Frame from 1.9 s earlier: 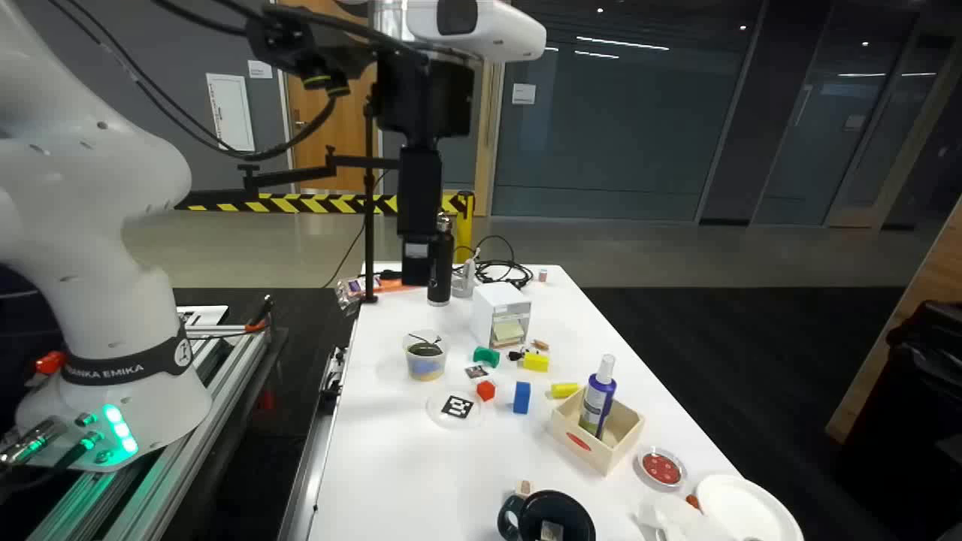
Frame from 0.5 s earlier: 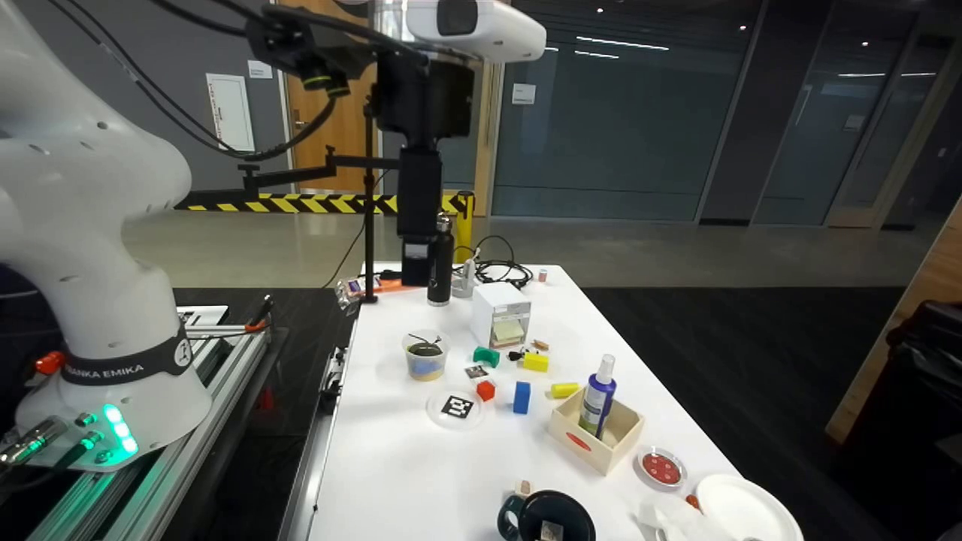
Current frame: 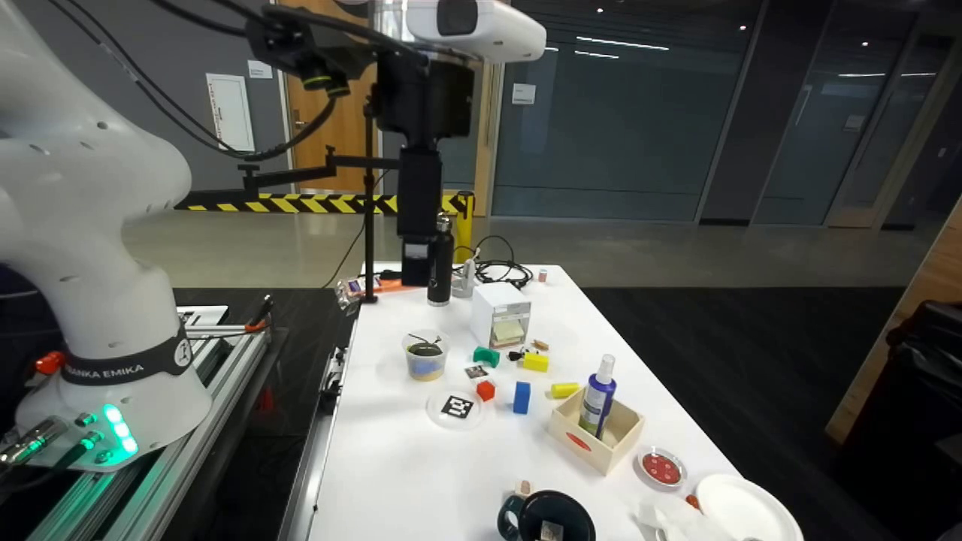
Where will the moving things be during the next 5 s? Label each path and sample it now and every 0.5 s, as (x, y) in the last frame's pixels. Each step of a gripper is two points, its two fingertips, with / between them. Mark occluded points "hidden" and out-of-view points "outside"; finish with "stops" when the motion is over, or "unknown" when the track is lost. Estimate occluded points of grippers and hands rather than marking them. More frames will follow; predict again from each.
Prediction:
gripper: (415, 284)/(420, 256) (415, 284)/(420, 256) (415, 284)/(420, 256) (415, 284)/(420, 256) (415, 284)/(420, 256) (415, 284)/(420, 256) (415, 285)/(420, 257) (460, 275)/(452, 247) (505, 276)/(483, 246) (510, 297)/(484, 265) (506, 297)/(478, 269)

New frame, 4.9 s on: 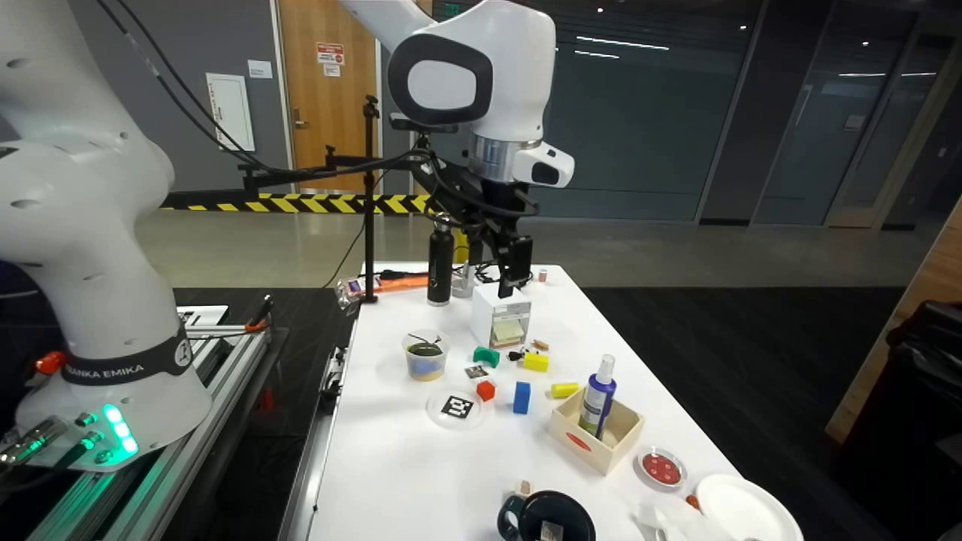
gripper: (505, 296)/(477, 267) (512, 302)/(483, 277) (514, 316)/(484, 294) (517, 336)/(488, 315) (531, 368)/(502, 347) (527, 368)/(499, 348) (527, 388)/(497, 368) (517, 387)/(488, 367) (519, 373)/(490, 355) (524, 376)/(495, 358) (534, 380)/(504, 361)

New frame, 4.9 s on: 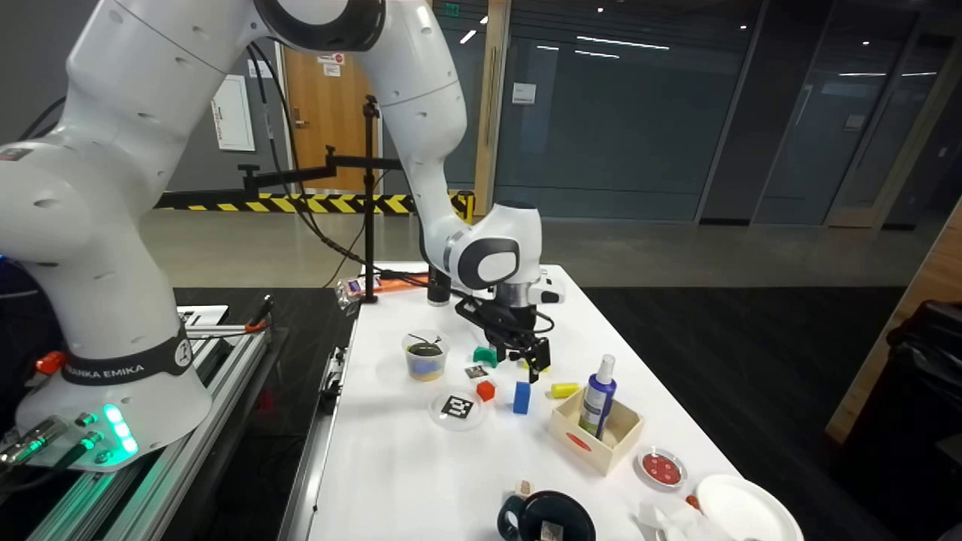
gripper: (533, 380)/(503, 361) (537, 380)/(508, 361) (540, 394)/(511, 375) (547, 399)/(518, 380) (559, 411)/(528, 392) (560, 403)/(527, 385) (547, 398)/(513, 380) (539, 390)/(504, 373) (541, 394)/(504, 377) (542, 396)/(503, 382) (535, 398)/(495, 387)

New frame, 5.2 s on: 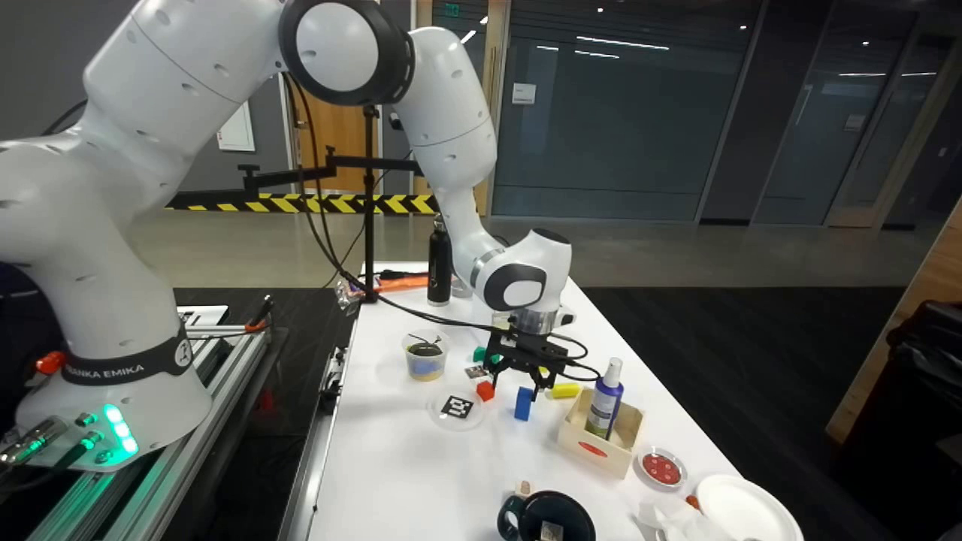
blue block: (523, 403) (517, 399) (535, 385) (562, 367) (552, 382) (531, 388) (548, 417) (565, 438) (582, 458) (570, 475) (568, 493)
gripper: (534, 399)/(496, 388) (523, 400)/(506, 395) (544, 383)/(529, 380) (577, 361)/(560, 358) (560, 378)/(543, 372) (535, 384)/(524, 376) (554, 417)/(545, 407) (586, 433)/(582, 420) (585, 458)/(584, 443) (570, 473)/(572, 458) (568, 492)/(573, 476)

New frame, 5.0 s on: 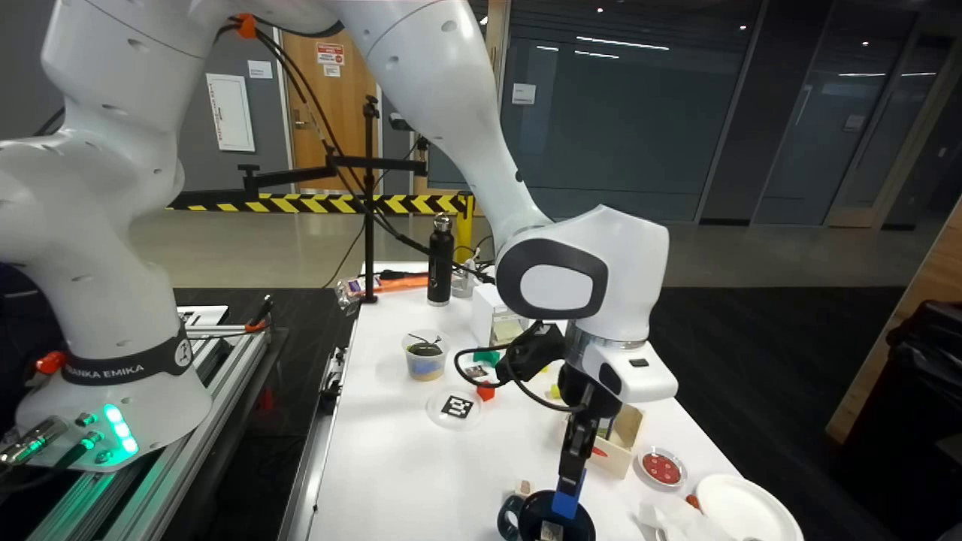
blue block: (568, 493) (561, 502) (554, 511) (553, 516) (552, 503) hidden hidden (412, 454) (395, 449) (383, 445) (383, 445)
dark teal mug: (550, 531) (550, 531) (549, 531) (554, 529) (559, 521) (579, 486) (594, 440) (563, 464) stops
gripper: (568, 492)/(573, 476) (561, 505)/(569, 488) (542, 513)/(553, 498) (543, 520)/(554, 504) (543, 523)/(559, 499) (580, 496)/(593, 464) (603, 440)/(606, 413) (605, 430)/(606, 421) (618, 408)/(618, 408) (616, 366)/(615, 353) (596, 348)/(596, 345)

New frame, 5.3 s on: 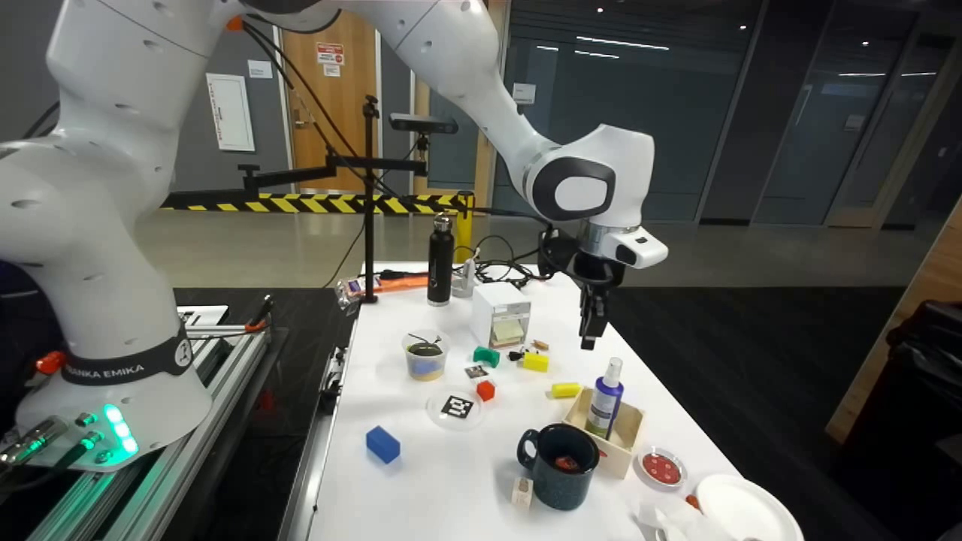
purple spray bottle: (606, 403) (606, 403) (608, 403) (610, 403) (609, 403) (607, 403) (607, 403) (606, 403) (606, 403) (611, 405) (627, 401)
gripper: (588, 349)/(586, 338) (586, 349)/(579, 324) (592, 361)/(579, 333) (609, 383)/(590, 355) (644, 384)/(620, 356) (632, 401)/(610, 372) (628, 403)/(611, 379) (625, 402)/(613, 385) (625, 401)/(612, 385) (630, 407)/(616, 390) (653, 388)/(637, 372)

